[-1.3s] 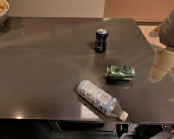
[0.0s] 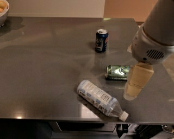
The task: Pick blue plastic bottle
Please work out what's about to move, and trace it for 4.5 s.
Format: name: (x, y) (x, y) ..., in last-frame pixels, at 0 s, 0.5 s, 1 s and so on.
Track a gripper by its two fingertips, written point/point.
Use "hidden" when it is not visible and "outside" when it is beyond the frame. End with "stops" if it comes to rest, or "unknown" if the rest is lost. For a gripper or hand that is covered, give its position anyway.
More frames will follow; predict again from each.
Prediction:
clear plastic bottle with blue label: (101, 100) (101, 100) (101, 100) (101, 100) (101, 100) (101, 99) (100, 97) (100, 94) (100, 86) (100, 80)
robot gripper: (129, 98)/(129, 50) (113, 112)/(118, 64) (104, 120)/(111, 74) (99, 125)/(109, 81) (98, 126)/(108, 86) (101, 116)/(108, 95) (103, 110)/(108, 95) (105, 107)/(109, 90) (107, 99)/(110, 80) (109, 93)/(110, 73)

